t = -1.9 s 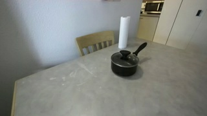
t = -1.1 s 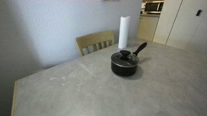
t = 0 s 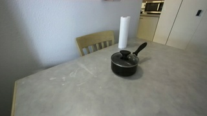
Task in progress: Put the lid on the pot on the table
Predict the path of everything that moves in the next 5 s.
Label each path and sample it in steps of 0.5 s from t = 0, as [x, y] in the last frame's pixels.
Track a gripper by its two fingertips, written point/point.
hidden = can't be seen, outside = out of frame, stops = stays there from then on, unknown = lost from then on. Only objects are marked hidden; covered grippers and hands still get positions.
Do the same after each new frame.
gripper: outside outside outside/[156, 1] [155, 5]/[154, 8] [152, 10]/[153, 15] [142, 26]/[145, 34] [131, 38]/[135, 47] [131, 39]/[133, 48] [131, 49]/[133, 56] [124, 47]/[125, 53] [123, 53]/[124, 60]

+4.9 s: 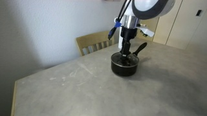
glass lid with black knob: [125, 59] [125, 59] [124, 58] [124, 58] [125, 58] [127, 54] [128, 50] [140, 47] [151, 44] [159, 45] [160, 55]
gripper: [122, 52]/[123, 59] [123, 51]/[123, 59] [122, 53]/[122, 58] [121, 53]/[121, 57] [123, 54]/[123, 57] [124, 48]/[124, 51] [123, 44]/[124, 48] [130, 43]/[131, 46] [148, 38]/[150, 41] [157, 40]/[159, 43] [158, 51]/[159, 53]

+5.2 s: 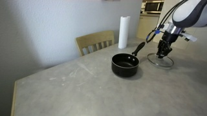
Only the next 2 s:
gripper: [158, 55]/[160, 58] [157, 57]/[159, 59] [156, 51]/[160, 57] [158, 39]/[163, 45] [156, 34]/[158, 38]

